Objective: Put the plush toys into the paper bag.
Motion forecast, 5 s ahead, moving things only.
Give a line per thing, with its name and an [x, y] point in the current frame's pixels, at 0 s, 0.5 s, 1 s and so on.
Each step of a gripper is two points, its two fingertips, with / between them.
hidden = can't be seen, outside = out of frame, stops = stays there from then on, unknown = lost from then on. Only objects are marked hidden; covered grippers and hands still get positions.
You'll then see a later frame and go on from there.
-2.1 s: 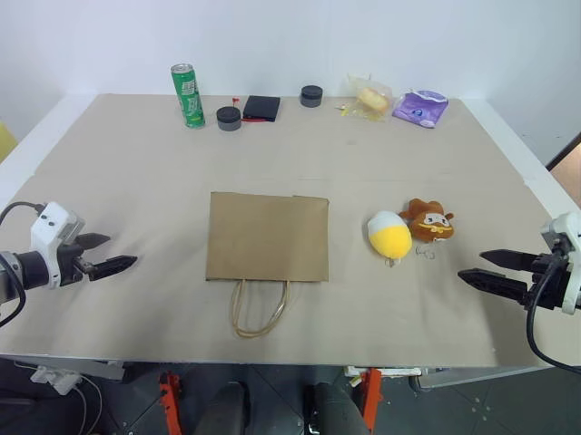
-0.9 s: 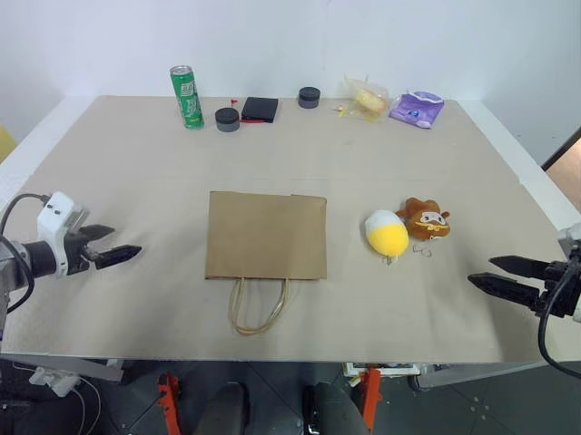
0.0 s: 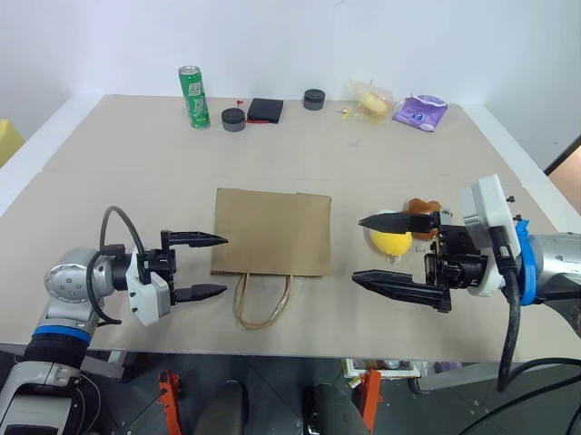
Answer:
brown paper bag: [268, 235] [268, 235] [268, 235] [271, 221] [274, 215] [276, 219] [273, 212] [273, 211] [271, 208] [269, 206] [268, 205]
yellow and white plush toy: [388, 234] [388, 234] [388, 234] [383, 233] [380, 233] [380, 233] [380, 233] [380, 233] [380, 233] [376, 231] [332, 224]
left gripper: [229, 240]/[228, 288] [248, 258]/[242, 297] [267, 274]/[264, 296] [276, 244]/[276, 251] [282, 212]/[284, 216] [271, 185]/[273, 189] [250, 142]/[253, 145] [256, 157]/[259, 160] [265, 177]/[267, 181] [269, 178]/[271, 181] [271, 176]/[274, 179]
right gripper: [358, 223]/[351, 276] [356, 221]/[347, 274] [356, 219]/[345, 271] [336, 233]/[328, 257] [310, 243]/[306, 246] [289, 241]/[285, 244] [290, 243]/[286, 246] [290, 239]/[286, 243] [350, 214]/[328, 224] [388, 213]/[361, 225] [340, 211]/[322, 225]

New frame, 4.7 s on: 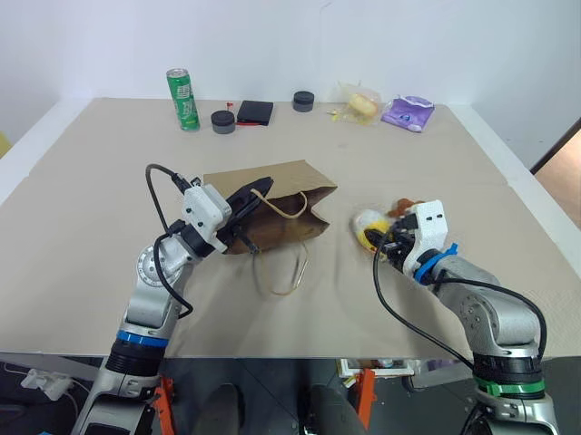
brown paper bag: [269, 205] [268, 205] [270, 203] [271, 205] [271, 207] [271, 207] [269, 203] [263, 199] [256, 198] [259, 198] [261, 198]
yellow and white plush toy: [373, 230] [304, 220] [280, 213] [285, 220] [286, 227] [286, 227] [284, 221] [281, 217] hidden [277, 213] [279, 215]
brown plush toy: [418, 219] [418, 219] [418, 219] [418, 219] [414, 216] [394, 201] [336, 211] [290, 225] hidden [266, 216] [261, 218]
left gripper: [271, 177]/[273, 180] [271, 175]/[274, 178] [272, 173]/[275, 177] [272, 173]/[275, 177] [274, 171]/[277, 175] [274, 170]/[277, 173] [273, 168]/[276, 171] [274, 166]/[276, 169] [274, 166]/[277, 169] [266, 164]/[269, 167] [262, 163]/[265, 167]
right gripper: [387, 223]/[364, 232] [308, 202]/[295, 220] [284, 193]/[269, 212] [373, 196]/[343, 209] [423, 210]/[406, 214] [409, 205]/[403, 208] [352, 215]/[349, 220] [287, 221]/[283, 227] [254, 205]/[243, 214] [293, 231]/[273, 260] [297, 251]/[279, 285]

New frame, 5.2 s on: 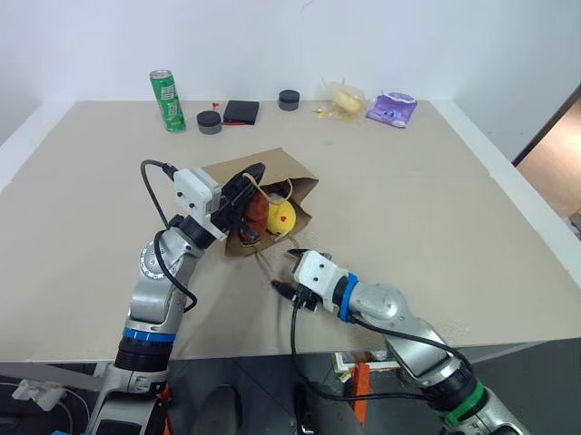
brown paper bag: [261, 198] [270, 190] [265, 192] [263, 193] [262, 192] [257, 188] [254, 188] [251, 188] [252, 189] [253, 189] [263, 211]
yellow and white plush toy: [279, 215] [293, 199] [288, 188] [275, 181] [273, 181] hidden hidden hidden hidden hidden hidden
brown plush toy: [255, 217] [260, 206] [263, 205] hidden hidden hidden hidden hidden hidden hidden hidden
left gripper: [262, 163]/[265, 167] [254, 158]/[257, 161] [212, 144]/[218, 148] [224, 152]/[256, 160] [212, 166]/[235, 177] [202, 169]/[224, 183] [198, 172]/[223, 186] [197, 186]/[224, 200] [221, 193]/[249, 208] [227, 190]/[236, 192] [230, 204]/[241, 216]
right gripper: [287, 251]/[271, 283] [321, 224]/[319, 228] [314, 169]/[310, 175] [332, 143]/[298, 187] [268, 205]/[263, 209] [249, 190]/[245, 194] [250, 193]/[246, 196] [251, 194]/[247, 198] [250, 188]/[245, 192] [251, 188]/[246, 191] [302, 185]/[301, 202]

